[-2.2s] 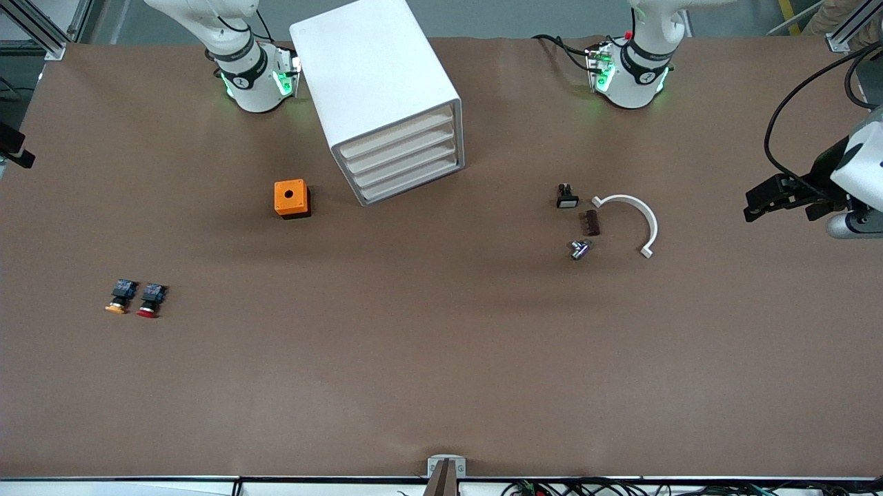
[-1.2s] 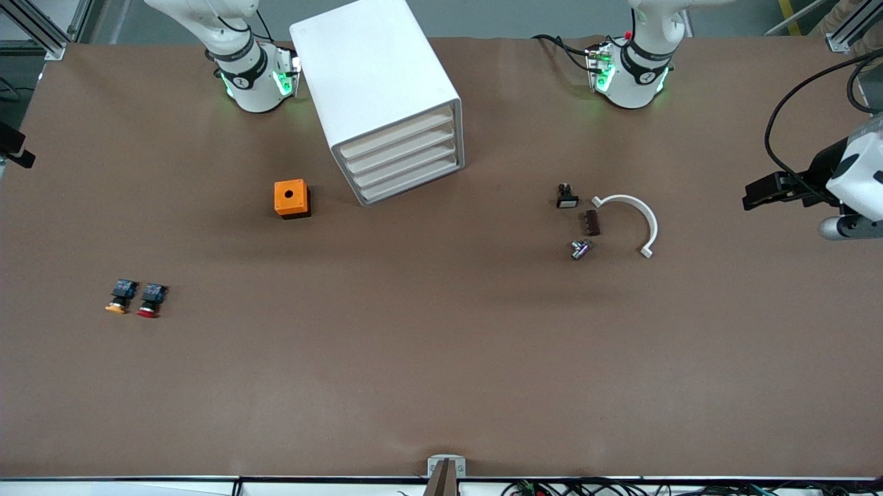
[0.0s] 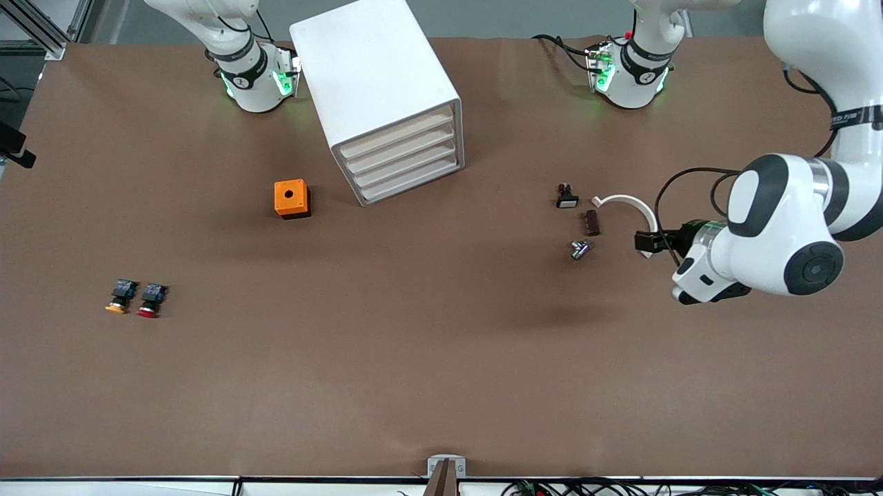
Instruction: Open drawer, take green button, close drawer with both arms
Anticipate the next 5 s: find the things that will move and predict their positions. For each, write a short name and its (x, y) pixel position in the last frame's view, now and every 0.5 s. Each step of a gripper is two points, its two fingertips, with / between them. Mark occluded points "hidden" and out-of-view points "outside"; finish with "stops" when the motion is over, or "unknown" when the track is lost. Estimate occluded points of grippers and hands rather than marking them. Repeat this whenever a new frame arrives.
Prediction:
robot's left gripper: (640, 236)/(682, 229) (608, 243)/(645, 226) (565, 242)/(596, 217) (521, 228)/(545, 199) (487, 214)/(499, 181) (469, 205)/(472, 175) (459, 190)/(460, 167) (448, 177)/(449, 160) (439, 160)/(440, 143) (437, 145)/(438, 136) (437, 141)/(437, 138)
robot's right gripper: outside/(31, 163) outside/(35, 162) outside/(41, 163) outside/(45, 163) outside/(45, 163) outside/(46, 163) outside/(48, 163) outside/(48, 163) outside/(46, 163) outside/(53, 171) (1, 178)/(55, 181)

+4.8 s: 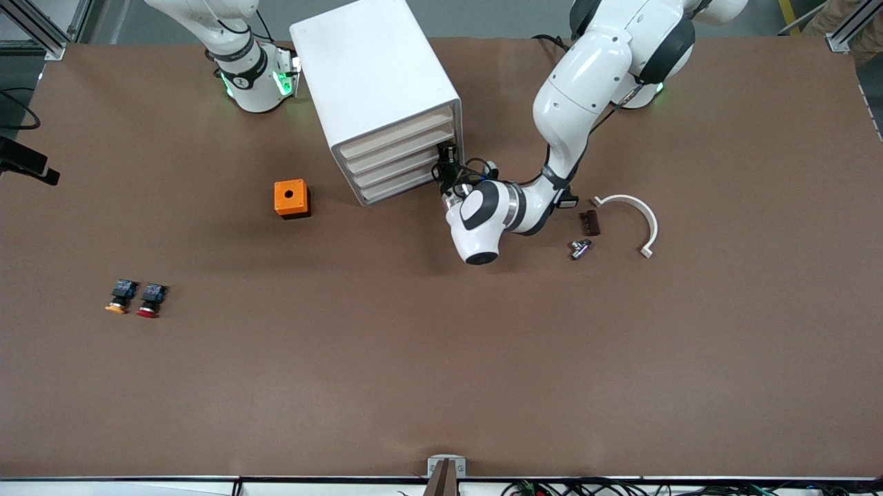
white drawer: (397, 149) (397, 149) (400, 154) (409, 174) (415, 186) stops
green push button: hidden hidden (411, 161) (421, 181) (426, 193) stops
robot's left gripper: (437, 142)/(437, 137) (438, 143)/(438, 140) (444, 165)/(444, 162) (452, 189)/(453, 184) (455, 203)/(456, 195) (459, 228)/(460, 202) (462, 255)/(474, 221) (495, 284)/(517, 254) (503, 315)/(530, 287) (493, 311)/(522, 283) (479, 294)/(509, 265)
robot's right gripper: (2, 177)/(56, 180) (17, 193)/(70, 197) (27, 214)/(79, 218) (40, 213)/(89, 224) (61, 209)/(103, 229) (161, 191)/(190, 226) (269, 181)/(288, 221) (345, 178)/(365, 214) (386, 185)/(408, 216) (404, 180)/(428, 209) (413, 182)/(436, 210)

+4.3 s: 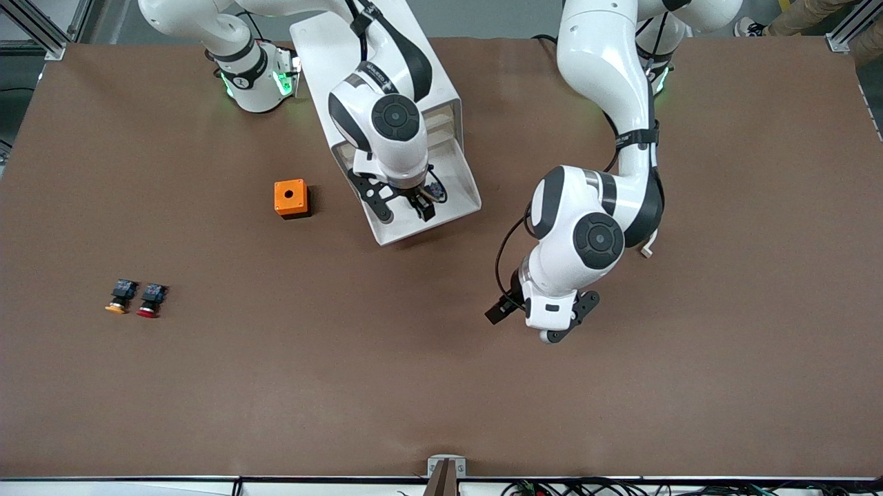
green push button: (426, 194) (426, 194) (426, 194) (426, 194) (426, 194) (426, 194) (426, 194) (426, 194) (418, 205) (352, 234) (249, 249)
robot's left gripper: (493, 313)/(522, 287) (490, 303)/(518, 275) (467, 296)/(500, 272) (466, 311)/(503, 298) (495, 332)/(535, 319) (498, 331)/(538, 319) (495, 293)/(534, 282) (476, 272)/(512, 258) (462, 275)/(496, 258) (451, 273)/(484, 255) (441, 263)/(472, 245)
robot's right gripper: (398, 184)/(421, 213) (411, 179)/(434, 207) (416, 181)/(438, 209) (424, 174)/(445, 202) (423, 175)/(445, 203) (424, 175)/(444, 203) (424, 176)/(443, 202) (428, 186)/(438, 198) (423, 193)/(433, 207) (364, 219)/(379, 230) (251, 231)/(269, 237)

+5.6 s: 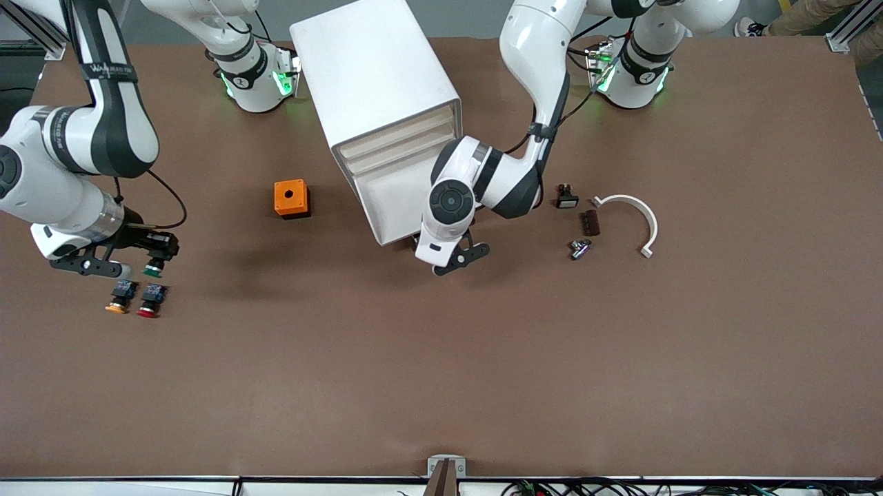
white drawer: (415, 187) (413, 180) (406, 165) (402, 158) (399, 152) stops
green push button: (157, 262) (166, 281) (182, 284) (181, 291) (180, 299) stops
robot's left gripper: (424, 243)/(456, 228) (417, 232)/(449, 217) (411, 217)/(442, 202) (404, 205)/(435, 190) (397, 190)/(427, 175) (394, 187)/(424, 172) (391, 184)/(421, 169) (392, 188)/(422, 172) (411, 224)/(443, 204) (486, 243)/(525, 225) (613, 233)/(660, 226)
robot's right gripper: (157, 248)/(175, 250) (168, 268)/(184, 270) (180, 273)/(195, 275) (177, 282)/(193, 284) (175, 290)/(191, 292) (176, 294)/(192, 296) (177, 293)/(192, 295) (177, 292)/(195, 295) (163, 291)/(197, 297) (144, 290)/(181, 296) (115, 285)/(156, 292)

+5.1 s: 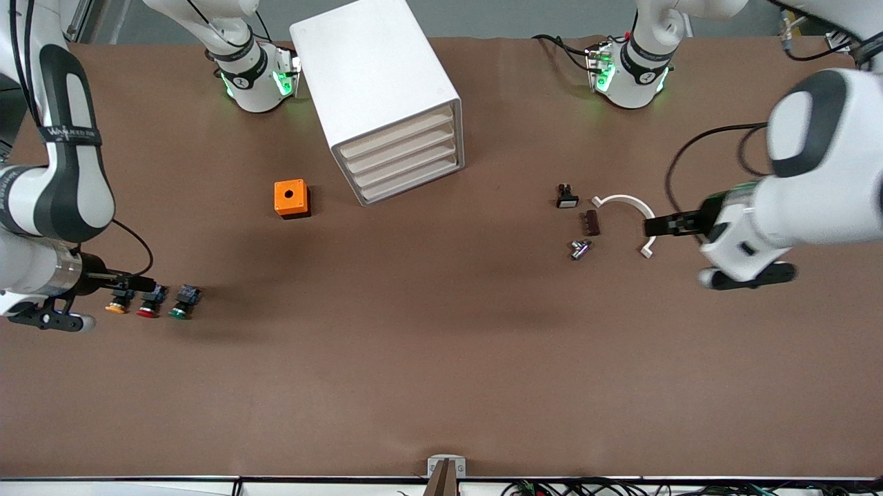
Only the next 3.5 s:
robot's left gripper: (651, 229)/(698, 224) (768, 213)/(816, 216) (788, 226)/(838, 230) (766, 218)/(819, 225) (749, 209)/(806, 211) (739, 200)/(795, 202) (733, 197)/(789, 200) (739, 193)/(795, 195)
robot's right gripper: (108, 279)/(150, 286) (60, 238)/(105, 241) (34, 203)/(82, 207) (37, 210)/(86, 212) (34, 208)/(84, 211) (29, 207)/(79, 210) outside/(50, 206) outside

